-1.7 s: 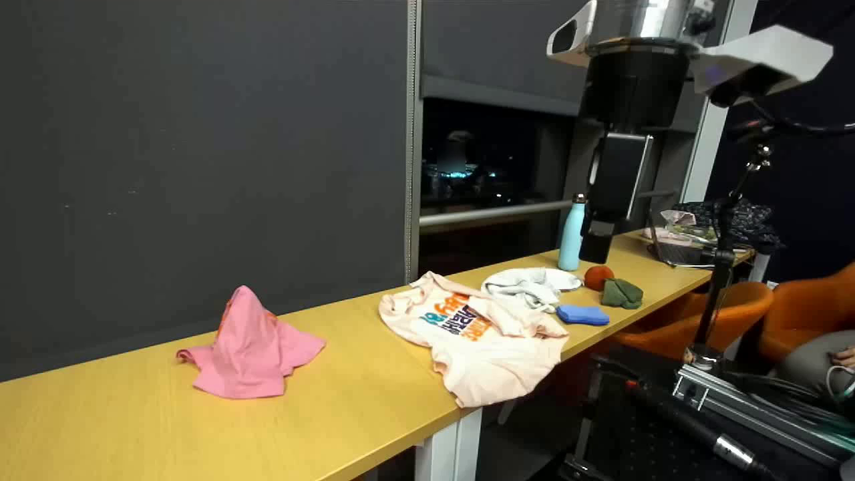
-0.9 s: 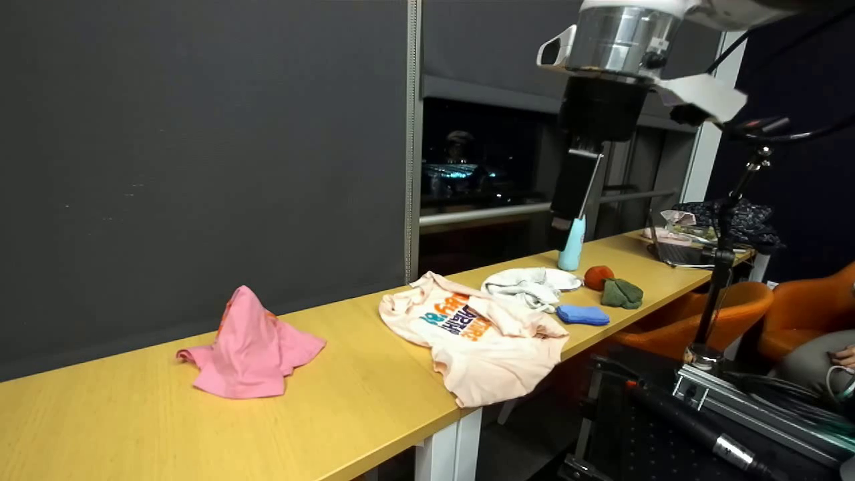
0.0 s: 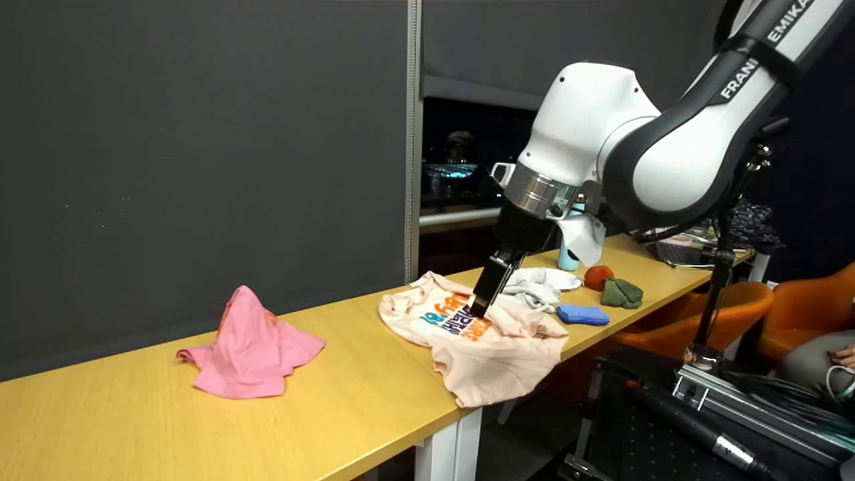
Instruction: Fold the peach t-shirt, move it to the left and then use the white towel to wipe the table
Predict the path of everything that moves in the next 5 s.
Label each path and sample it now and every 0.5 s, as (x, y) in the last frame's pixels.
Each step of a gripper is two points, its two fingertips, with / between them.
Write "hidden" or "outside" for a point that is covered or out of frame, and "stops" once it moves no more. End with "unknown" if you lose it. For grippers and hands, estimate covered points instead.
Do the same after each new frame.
peach t-shirt: (477, 335) (477, 335) (477, 335) (476, 335) (475, 335) (466, 336) (456, 337) (448, 331) (441, 323) (435, 316) (438, 317)
gripper: (494, 289)/(476, 312) (486, 326)/(468, 351) (490, 343)/(472, 369) (501, 343)/(483, 369) (487, 356)/(465, 380) (471, 361)/(456, 374) (445, 364)/(444, 365) (415, 336)/(413, 337) (409, 294)/(408, 295) (447, 282)/(445, 283) (478, 320)/(476, 321)

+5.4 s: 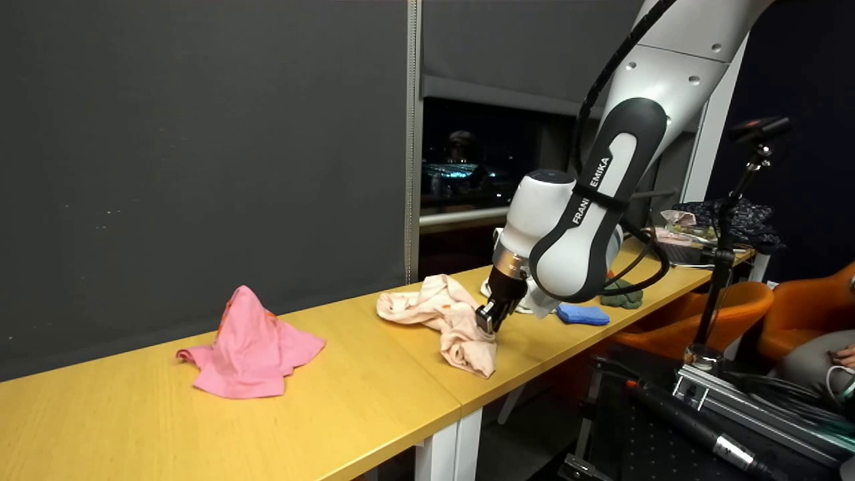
peach t-shirt: (445, 319) (444, 319) (444, 319) (444, 319) (443, 319) (434, 323) (429, 325) (432, 321) (437, 319) stops
gripper: (493, 329)/(485, 335) (492, 299)/(469, 312) (491, 313)/(462, 329) (501, 335)/(472, 353) (489, 351)/(469, 364) (465, 360)/(460, 362) (425, 343)/(422, 345) (435, 303)/(433, 303) (469, 288)/(467, 289) (490, 300)/(476, 305) (491, 289)/(461, 298)

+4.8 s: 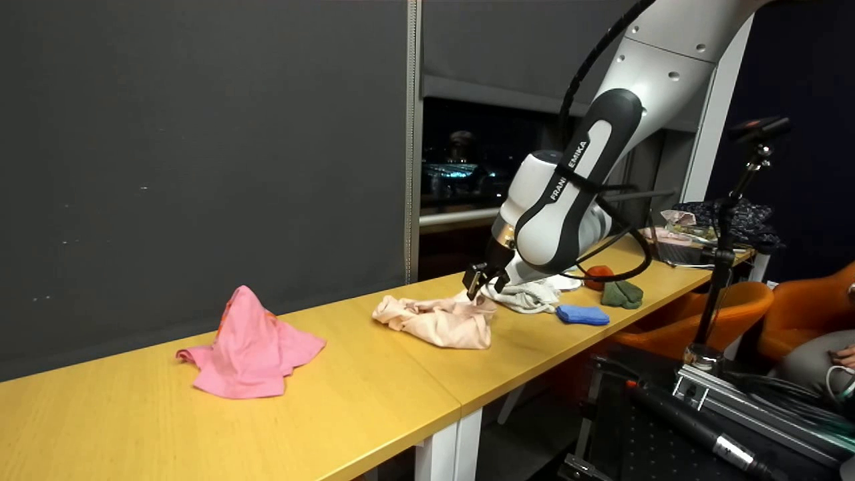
peach t-shirt: (440, 321) (440, 321) (440, 321) (438, 321) (433, 322) (431, 317) (430, 311) (434, 302) (413, 305) stops
gripper: (495, 290)/(471, 297) (476, 301)/(445, 310) (480, 328)/(449, 340) (479, 340)/(459, 348) (454, 344)/(450, 346) (426, 327)/(423, 328) (443, 303)/(439, 304) (448, 287)/(445, 287) (420, 280)/(416, 279) (419, 270)/(416, 268) (421, 271)/(418, 267)

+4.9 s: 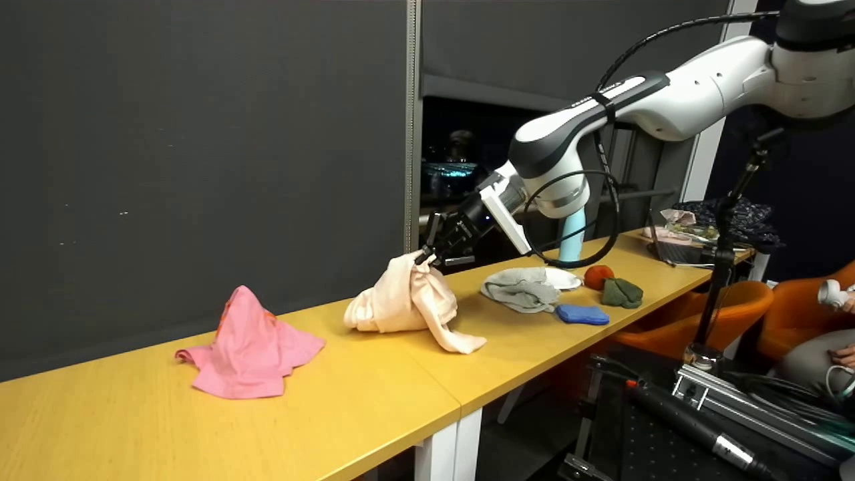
peach t-shirt: (407, 303) (409, 308) (411, 319) (413, 329) (413, 330) (413, 331) (412, 333) (411, 335) (402, 335) (360, 343) (319, 350)
pink cloth: (250, 349) (250, 349) (250, 349) (250, 349) (250, 349) (250, 349) (250, 349) (250, 349) (250, 349) (237, 350) (222, 353)
gripper: (421, 269)/(418, 266) (423, 274)/(420, 270) (433, 288)/(414, 266) (441, 277)/(407, 255) (458, 286)/(421, 276) (454, 302)/(417, 296) (453, 325)/(416, 321) (451, 343)/(418, 340) (430, 345)/(417, 344) (385, 351)/(379, 351) (336, 350)/(329, 350)

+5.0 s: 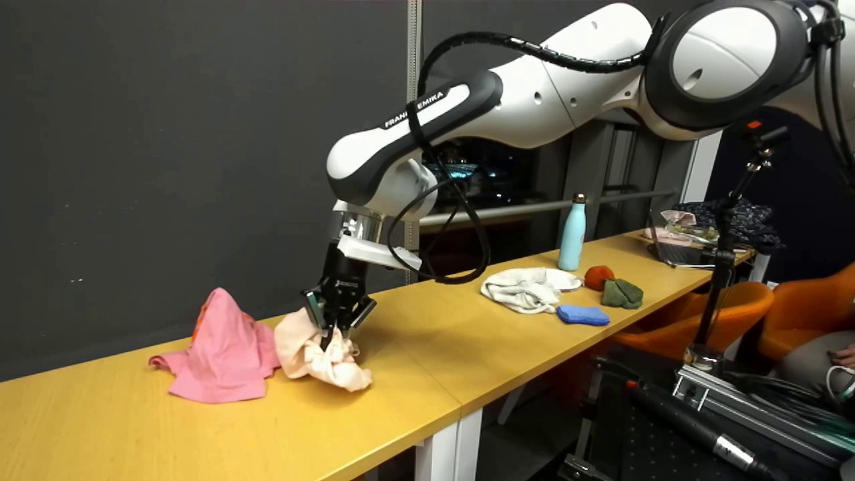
peach t-shirt: (319, 350) (290, 368) (290, 385) stops
pink cloth: (222, 353) (204, 358) stops
gripper: (336, 350)/(329, 350) (309, 365)/(302, 365) (321, 358)/(289, 362) (370, 298)/(328, 303) (452, 250)/(421, 258) (508, 249)/(479, 260) (568, 270)/(536, 278) (589, 286)/(555, 290) (571, 282)/(537, 283) (551, 288)/(532, 288) (527, 297)/(523, 297)

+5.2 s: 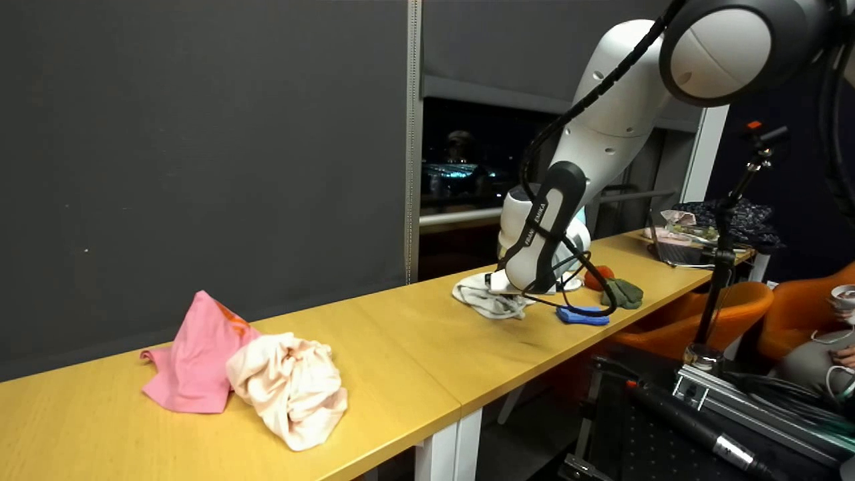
white towel: (493, 295) (446, 308) (395, 330) (397, 343) (419, 351) (471, 338) (507, 318) (490, 300) (457, 288) (413, 289) (371, 299)
gripper: (510, 300)/(507, 300) (464, 310)/(460, 310) (409, 317)/(405, 317) (392, 344)/(387, 344) (433, 357)/(428, 357) (507, 338)/(503, 338) (535, 323)/(531, 323) (512, 303)/(508, 303) (479, 292)/(475, 292) (432, 292)/(428, 292) (386, 304)/(382, 304)

